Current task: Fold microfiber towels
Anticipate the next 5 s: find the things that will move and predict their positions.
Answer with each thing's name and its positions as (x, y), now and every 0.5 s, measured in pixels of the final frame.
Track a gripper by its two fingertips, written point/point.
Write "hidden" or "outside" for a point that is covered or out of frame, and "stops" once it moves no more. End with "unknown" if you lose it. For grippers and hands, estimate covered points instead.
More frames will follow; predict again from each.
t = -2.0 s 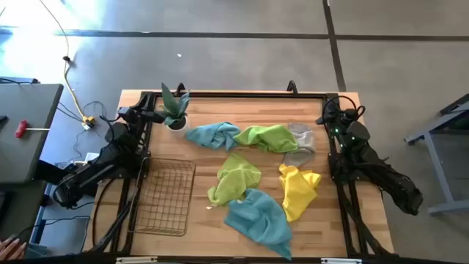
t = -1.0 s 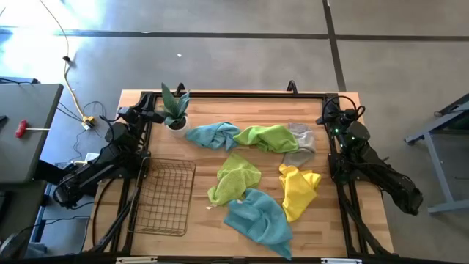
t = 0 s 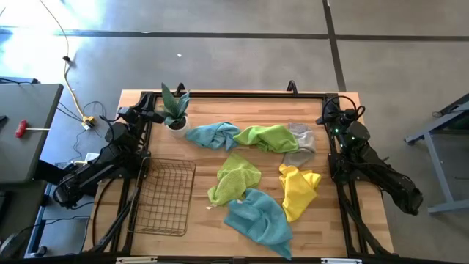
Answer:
robot's left gripper: (148, 96)/(152, 96) (148, 96)/(152, 96) (148, 96)/(152, 96) (148, 96)/(152, 96) (164, 102)/(166, 104) (160, 124)/(159, 129) (168, 120)/(168, 126) (206, 128)/(205, 133) (234, 141)/(234, 146) (248, 142)/(249, 147) (251, 130)/(253, 134)

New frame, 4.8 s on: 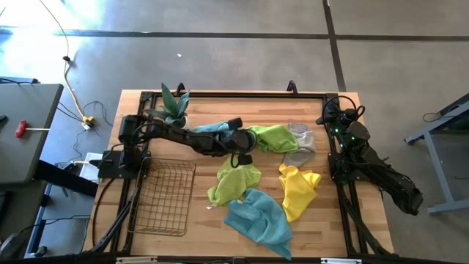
small blue towel: (214, 136) (214, 136) (214, 136) (214, 136) (213, 135) (210, 129) (206, 124) (204, 120) stops
bright green towel: (268, 138) (274, 138) (278, 144) (280, 149) (279, 147) (278, 143) (277, 139) (277, 137) (277, 137) (277, 137) (278, 133)
pale green towel with tag: (234, 180) (234, 180) (234, 180) (234, 180) (234, 176) (234, 159) (233, 142) (232, 129) (232, 125) stops
robot's left gripper: (252, 134)/(253, 139) (259, 134)/(260, 138) (284, 143)/(285, 148) (252, 150)/(253, 154) (239, 189)/(238, 194) (239, 170)/(238, 175) (233, 130)/(233, 134) (227, 113)/(228, 117) (257, 133)/(257, 137) (277, 149)/(276, 154) (276, 127)/(277, 131)

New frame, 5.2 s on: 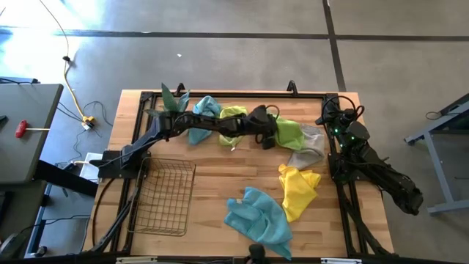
yellow towel: (298, 191) (298, 191) (298, 191) (298, 191) (297, 181) stops
robot's left gripper: (277, 125)/(278, 129) (293, 160)/(293, 164) (296, 187)/(294, 191) (297, 192)/(296, 196) (293, 154)/(293, 158) (291, 162)/(291, 166) (245, 169)/(244, 172) (242, 169)/(240, 173) (266, 163)/(266, 167) (254, 170)/(253, 173) (251, 210)/(250, 215)
robot's right gripper: (322, 102)/(327, 102) (322, 102)/(327, 102) (322, 102)/(327, 102) (322, 102)/(327, 102) (322, 102)/(327, 102) (322, 102)/(327, 102) (322, 102)/(327, 102) (322, 102)/(327, 102) (329, 98)/(334, 100) (326, 99)/(330, 100) (308, 114)/(308, 112)

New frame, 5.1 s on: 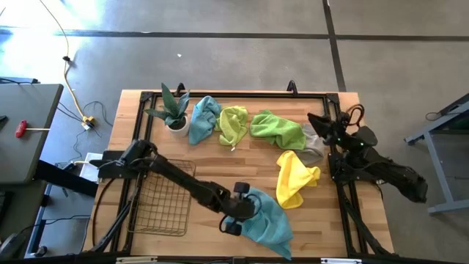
yellow towel: (295, 180) (295, 180) (295, 180) (295, 180) (295, 180) (301, 183) (312, 196) (320, 204) stops
large blue towel: (260, 220) (260, 220) (259, 218) (255, 211) (249, 191) (251, 179) (251, 177) (254, 180) stops
robot's left gripper: (251, 210)/(250, 214) (251, 210)/(251, 214) (249, 212)/(250, 216) (235, 205)/(235, 209) (236, 177)/(237, 180) (237, 167)/(239, 171) (237, 168)/(239, 171) (242, 172)/(243, 175) (251, 185)/(250, 188) (237, 174)/(236, 180) (223, 171)/(222, 178)
robot's right gripper: (308, 118)/(307, 115) (309, 133)/(305, 128) (309, 139)/(305, 131) (288, 148)/(286, 142) (291, 169)/(291, 165) (298, 181)/(300, 175) (327, 205)/(330, 200) (298, 192)/(298, 184) (286, 171)/(288, 163) (280, 181)/(284, 170) (274, 187)/(278, 177)

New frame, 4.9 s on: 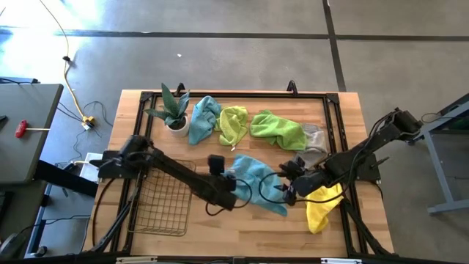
robot's left gripper: (221, 168)/(220, 175) (238, 172)/(238, 179) (233, 169)/(231, 175) (229, 179)/(227, 185) (229, 187)/(227, 193) (230, 192)/(229, 198) (228, 189)/(227, 195) (230, 183)/(230, 190) (227, 187)/(227, 194) (229, 188)/(229, 194) (230, 191)/(230, 191)

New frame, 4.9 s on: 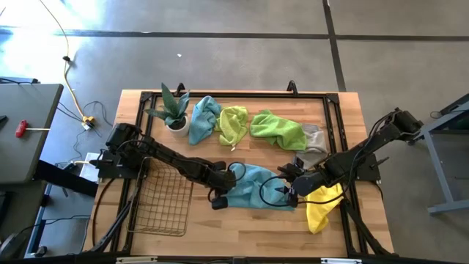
robot's left gripper: (229, 190)/(229, 191) (234, 196)/(234, 196) (237, 196)/(237, 196) (233, 190)/(233, 190) (234, 190)/(234, 190) (235, 190)/(235, 190) (236, 188)/(236, 188) (236, 189)/(236, 189) (240, 185)/(240, 185) (242, 173)/(242, 173) (243, 171)/(243, 171)
robot's right gripper: (275, 189)/(278, 179) (275, 189)/(278, 178) (271, 188)/(274, 178) (267, 185)/(271, 177) (262, 173)/(267, 164) (250, 187)/(251, 176) (248, 191)/(249, 180) (260, 194)/(263, 184) (264, 196)/(267, 185) (259, 197)/(262, 186) (251, 176)/(257, 166)

